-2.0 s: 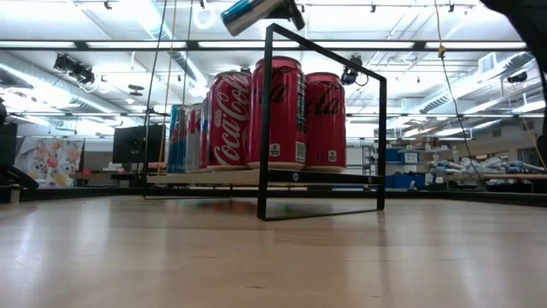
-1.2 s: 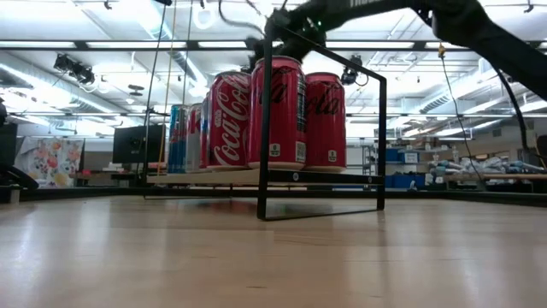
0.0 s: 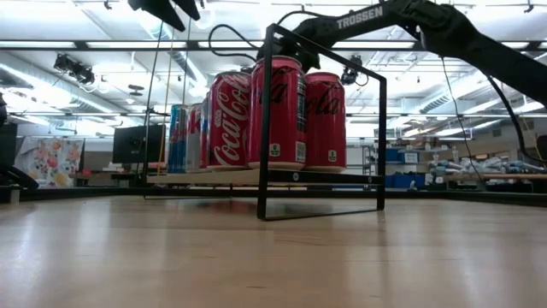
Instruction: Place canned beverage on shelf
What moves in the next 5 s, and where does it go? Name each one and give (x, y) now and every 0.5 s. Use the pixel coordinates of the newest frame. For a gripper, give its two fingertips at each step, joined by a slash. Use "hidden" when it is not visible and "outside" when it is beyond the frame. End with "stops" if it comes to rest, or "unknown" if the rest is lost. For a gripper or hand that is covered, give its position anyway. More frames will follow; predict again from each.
robot's left gripper: (185, 32)/(200, 22) (183, 31)/(198, 20) (184, 31)/(197, 21) (183, 31)/(197, 21) (194, 42)/(203, 37) (236, 55)/(246, 47) (259, 61)/(274, 57) (260, 65)/(273, 63) (260, 67)/(271, 64) (259, 67)/(272, 63) (256, 62)/(271, 58)
robot's right gripper: (243, 119)/(255, 131) (234, 121)/(247, 134) (233, 123)/(245, 135) (229, 126)/(243, 138) (247, 87)/(259, 102) (261, 34)/(268, 54) (270, 36)/(276, 56) (268, 34)/(275, 55) (262, 26)/(270, 51) (282, 7)/(291, 33) (296, 8)/(305, 33)

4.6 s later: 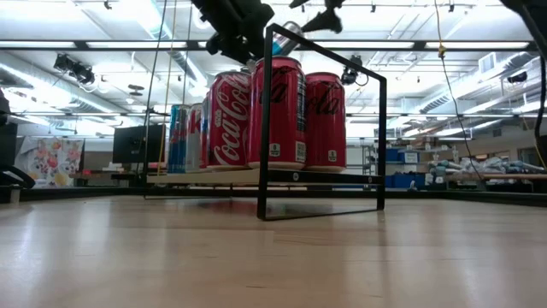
slim blue and silver can: (275, 46) (276, 43) (277, 39) (277, 37) (277, 37) (276, 40) (271, 47) (254, 58) hidden hidden hidden
robot's left gripper: (257, 67)/(271, 63) (258, 60)/(272, 56) (261, 56)/(275, 51) (261, 55)/(276, 50) (261, 55)/(276, 50) (260, 55)/(276, 51) (235, 35)/(253, 26) (218, 12)/outside outside outside outside
robot's right gripper: (289, 6)/(298, 30) (294, 7)/(302, 32) (279, 18)/(287, 46) (272, 11)/(281, 38) (274, 13)/(280, 33) (273, 13)/(279, 32) (272, 21)/(279, 39) (242, 36)/(250, 53) (221, 72)/(233, 83) (214, 105)/(228, 114) (210, 112)/(225, 118)

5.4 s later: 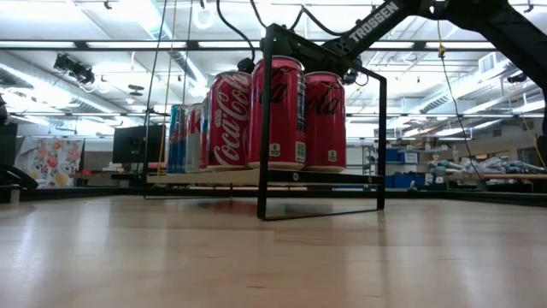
robot's left gripper: outside outside outside outside outside (191, 1)/outside (162, 14)/outside (148, 41)/(154, 13) (137, 60)/(142, 30) (141, 90)/(148, 60) (142, 122)/(152, 92)
robot's right gripper: (211, 114)/(225, 121) (209, 114)/(224, 122) (208, 112)/(222, 122) (210, 107)/(224, 117) (228, 70)/(240, 83) (269, 32)/(279, 48) (318, 10)/(326, 31) (360, 26)/(365, 49) (386, 39)/(389, 64) (403, 55)/(402, 81) (401, 64)/(402, 89)

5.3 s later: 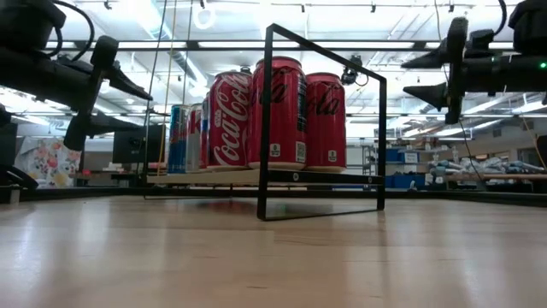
robot's right gripper: (400, 67)/(402, 90) (397, 81)/(403, 91) stops

